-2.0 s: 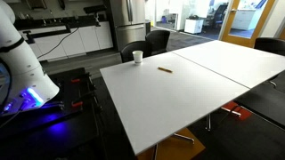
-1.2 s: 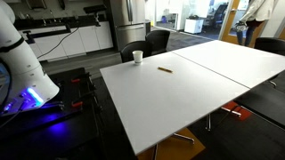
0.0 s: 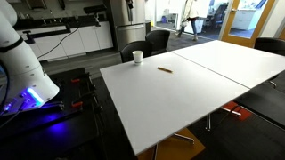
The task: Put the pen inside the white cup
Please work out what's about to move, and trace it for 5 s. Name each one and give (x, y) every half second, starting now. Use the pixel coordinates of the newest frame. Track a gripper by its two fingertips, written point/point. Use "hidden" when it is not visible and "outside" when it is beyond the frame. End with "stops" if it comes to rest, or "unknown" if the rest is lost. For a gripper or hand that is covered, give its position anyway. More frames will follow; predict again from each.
gripper: (132, 8)/(131, 3) (136, 11)/(136, 6) (139, 18)/(140, 12) (148, 31)/(153, 25) (150, 44)/(155, 38) (152, 53)/(158, 47) (154, 56)/(159, 50) (156, 59)/(162, 54) (161, 65)/(167, 60) (164, 68)/(169, 63) (166, 70)/(170, 66)

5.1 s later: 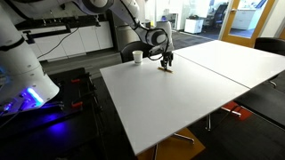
yellow pen: (165, 70) (166, 69) (168, 66) (169, 63) (173, 59) (175, 56) (171, 53) (165, 50) (161, 47) (157, 46) (152, 44)
gripper: (166, 70)/(170, 66) (167, 69)/(169, 67) (168, 69)/(169, 68) (170, 65)/(170, 64) (174, 59)/(175, 58) (176, 56)/(177, 55) (173, 54)/(174, 53) (168, 49)/(169, 48) (158, 47)/(158, 46) (158, 47)/(158, 47) (154, 43)/(154, 43)

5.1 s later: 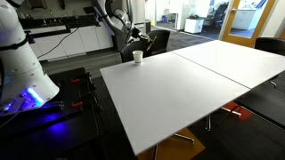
yellow pen: (151, 44) (147, 42) (143, 44) (141, 46) (141, 47) (140, 48) (139, 50) (139, 54) stops
gripper: (152, 43)/(152, 42) (148, 40)/(148, 40) (144, 42)/(144, 42) (142, 44)/(142, 44) (140, 47)/(141, 46) (140, 48)/(141, 47) (140, 48)/(141, 48) (138, 47)/(141, 46) (140, 44)/(144, 42) (145, 41)/(150, 39) (151, 43)/(157, 39)

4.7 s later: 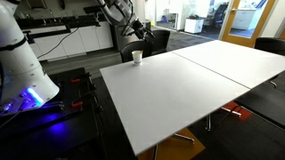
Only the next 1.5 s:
gripper: (147, 42)/(153, 38) (154, 44)/(159, 38) (158, 44)/(159, 37) (149, 50)/(147, 43)

